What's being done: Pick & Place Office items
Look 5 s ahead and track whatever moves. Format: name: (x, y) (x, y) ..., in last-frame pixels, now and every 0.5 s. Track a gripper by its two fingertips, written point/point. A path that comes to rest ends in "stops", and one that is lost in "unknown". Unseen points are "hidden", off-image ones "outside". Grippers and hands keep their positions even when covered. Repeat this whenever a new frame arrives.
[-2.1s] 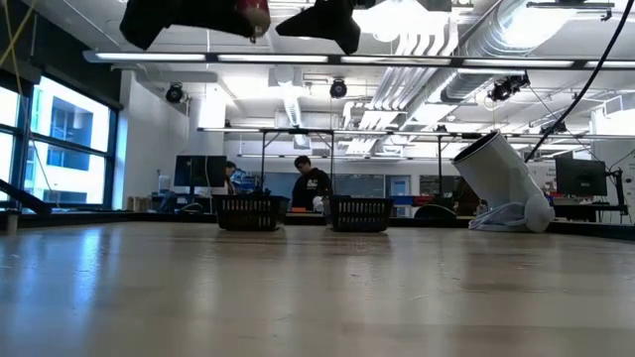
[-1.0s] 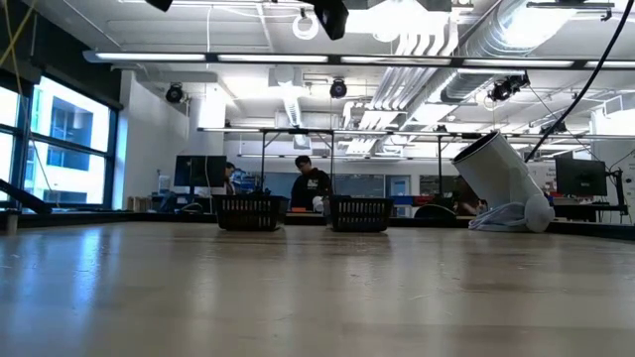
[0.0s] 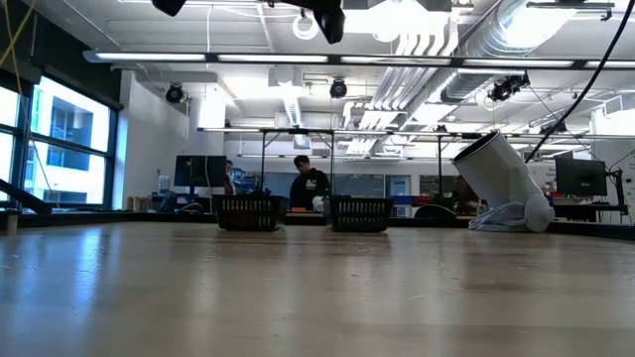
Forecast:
small reddish container: hidden hidden hidden (294, 83) (284, 112) (274, 141) hidden hidden hidden hidden hidden
robot's left gripper: outside outside outside (241, 52)/(232, 46) (238, 58)/(223, 45) (244, 65)/(230, 53) (245, 68)/(232, 55) (244, 69)/(231, 55) (226, 86)/(208, 75) (166, 129)/(144, 131) (80, 151)/(53, 157)
robot's right gripper: outside (270, 13)/(273, 30) (283, 47)/(288, 60) (283, 80)/(288, 90) (268, 97)/(273, 107) (265, 126)/(270, 135) (262, 143)/(268, 150) (257, 129)/(266, 142) (253, 126)/(268, 147) (266, 81)/(273, 113) (338, 53)/(336, 95)

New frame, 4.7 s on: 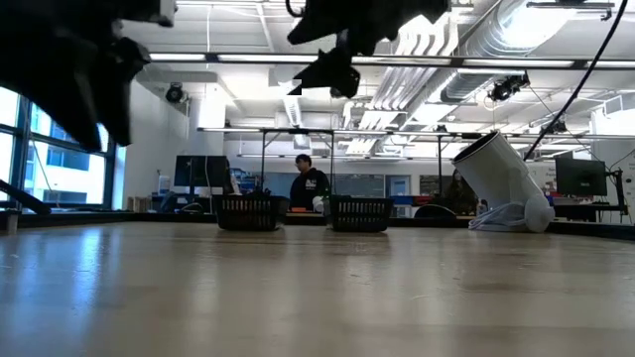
robot's left gripper: (131, 143)/(107, 147) (54, 151)/(25, 157) outside outside outside outside outside outside outside outside (138, 121)/(125, 122)
robot's right gripper: (288, 52)/(291, 92) (371, 41)/(363, 88) (405, 37)/(392, 76) (391, 17)/(380, 63) (385, 9)/(375, 58) (383, 7)/(374, 57) (381, 5)/(372, 56) (381, 3)/(372, 55) outside/(369, 52) (372, 7)/(366, 54) (330, 11)/(337, 54)

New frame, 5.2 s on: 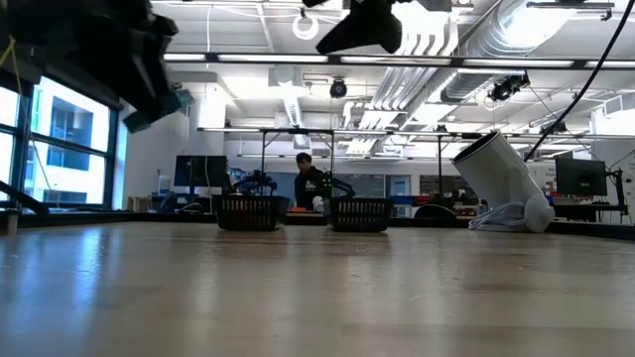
teal stapler: (159, 110) (203, 71) (247, 32) (261, 14) (263, 9) (264, 11) (273, 26) (310, 84) (339, 135) (353, 176) hidden
robot's left gripper: (170, 112)/(159, 116) (231, 65)/(228, 73) (259, 24)/(259, 34) (270, 5)/(272, 16) outside/(278, 7) outside/(278, 7) outside outside outside (202, 1)/outside (204, 14)/(193, 6)
robot's right gripper: (310, 7)/(322, 50) (287, 3)/(303, 44) outside/(286, 21) outside/(281, 13) outside outside outside/(275, 4) (307, 75)/(310, 77) (341, 124)/(343, 125) (354, 167)/(357, 169) (357, 186)/(360, 188)

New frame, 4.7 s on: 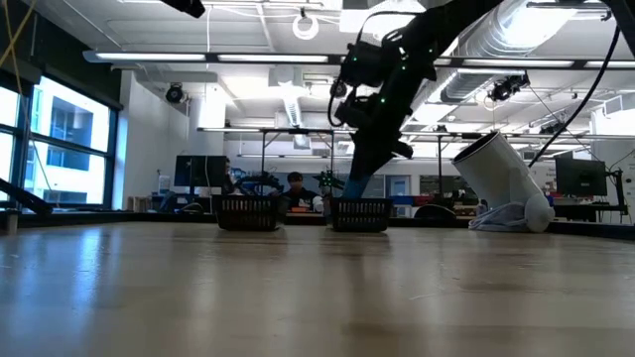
robot's left gripper: (202, 10)/(191, 1) (204, 15)/(193, 6) (203, 15)/(192, 8) (204, 16)/(196, 17) outside (152, 3)/outside outside (126, 8)/(126, 8) outside (119, 5)/(119, 5) (121, 1)/(121, 1)
robot's right gripper: (354, 178)/(357, 179) (361, 188)/(366, 190) (362, 190)/(379, 193) (335, 165)/(351, 172) (344, 45)/(355, 64) (386, 14)/(394, 31) (415, 20)/(416, 20) (456, 5)/(456, 5) outside outside (521, 16)/(521, 16)

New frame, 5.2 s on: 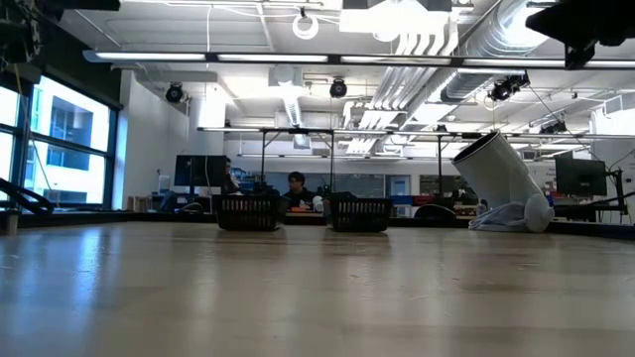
robot's left gripper: (121, 3)/(121, 3) (121, 7)/(121, 7) (120, 13)/(120, 13) (119, 14)/(119, 14) (113, 38)/(113, 38) (102, 22)/(102, 22) (101, 56)/(101, 56) (102, 85)/(102, 85) (109, 93)/(109, 93) (118, 91)/(118, 91) (124, 91)/(124, 91)
robot's right gripper: (525, 18)/(525, 18) (538, 10)/(538, 10) (557, 24)/(557, 24) (548, 55)/(548, 55) (536, 72)/(536, 72) (537, 71)/(537, 71) (538, 69)/(538, 69) (541, 67)/(541, 67) (541, 66)/(541, 66) (540, 60)/(540, 60) (539, 61)/(539, 61)

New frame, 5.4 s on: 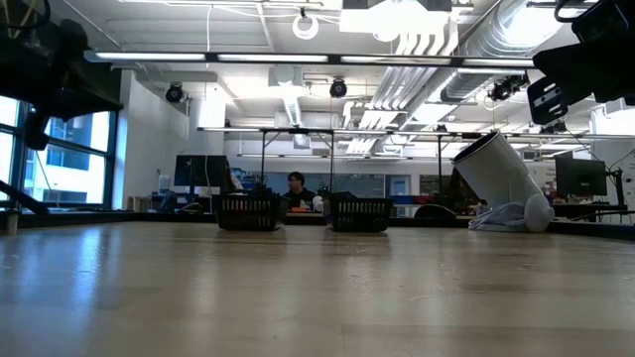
robot's left gripper: (122, 102)/(122, 102) (117, 105)/(117, 105) (130, 94)/(130, 94) (133, 92)/(133, 92) (157, 87)/(157, 87) (192, 77)/(192, 77) (169, 78)/(169, 78) (144, 56)/(144, 56) (135, 107)/(135, 107) (140, 133)/(140, 133) (121, 142)/(121, 142)
robot's right gripper: (536, 62)/(536, 62) (536, 63)/(536, 63) (536, 63)/(536, 63) (536, 62)/(536, 62) (537, 62)/(537, 62) (538, 62)/(538, 62) (538, 63)/(538, 63) (537, 64)/(537, 64) (536, 64)/(536, 64) (533, 66)/(533, 66) (529, 83)/(529, 83)

